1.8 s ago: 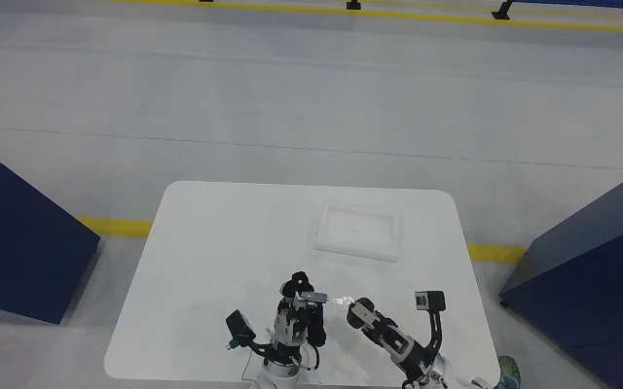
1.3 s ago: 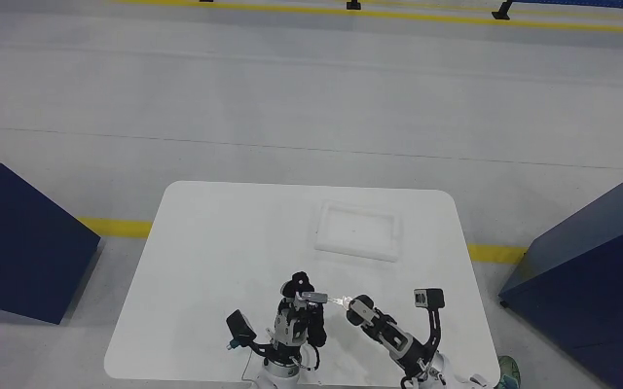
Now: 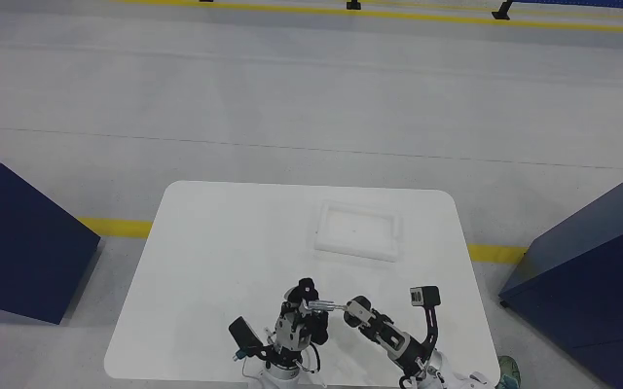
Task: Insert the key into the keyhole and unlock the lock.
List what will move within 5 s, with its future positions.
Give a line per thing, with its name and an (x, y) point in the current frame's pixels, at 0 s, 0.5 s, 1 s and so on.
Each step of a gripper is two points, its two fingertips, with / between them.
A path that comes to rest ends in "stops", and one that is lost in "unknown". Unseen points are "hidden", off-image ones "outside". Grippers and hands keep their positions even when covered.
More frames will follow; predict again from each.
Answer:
robot's right gripper: (347, 302)/(347, 302) (343, 307)/(343, 307) (339, 309)/(339, 309) (338, 309)/(338, 309) (346, 307)/(338, 308) (360, 304)/(353, 304) (357, 305)/(354, 305) (354, 307)/(353, 307) (351, 307)/(351, 307) (348, 310)/(347, 310) (344, 313)/(344, 313)

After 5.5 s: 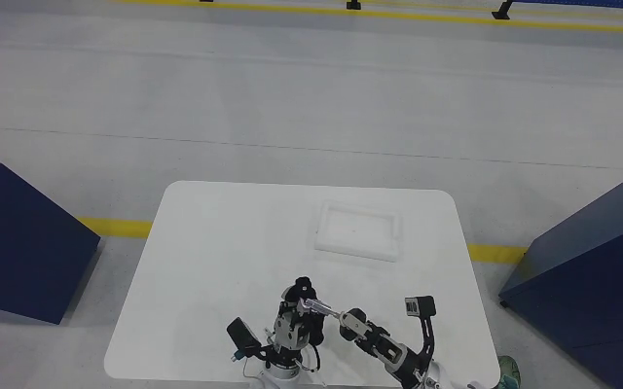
silver padlock: (316, 306) (318, 308) (319, 309) (320, 310) (322, 310) (323, 311) (321, 311) (323, 310) (325, 310) (328, 312) (330, 315)
robot's left gripper: (303, 283)/(304, 284) (307, 285)/(308, 286) (307, 285)/(308, 286) (308, 285)/(309, 286) (307, 286)/(308, 287) (307, 286)/(308, 287) (305, 285)/(306, 286) (305, 285)/(306, 286) (306, 286)/(308, 287) (309, 289)/(310, 290) (311, 292)/(313, 293)

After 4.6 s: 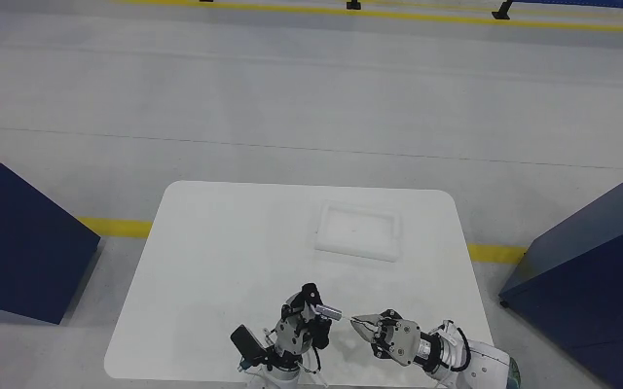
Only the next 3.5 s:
silver key: (349, 319) (350, 321) (350, 318) (353, 314) (357, 309) (355, 309) (348, 304) (347, 302)
black sleeved chain: (319, 333) (321, 336) (323, 335) (324, 336) (327, 345) (328, 351) stops
robot's right gripper: (351, 317)/(350, 318) (353, 320)/(353, 321) (352, 318)/(352, 319) (354, 311)/(354, 311) (360, 307)/(359, 308) (362, 299)/(359, 309) (393, 267)/(369, 335) (413, 259)/(383, 326)

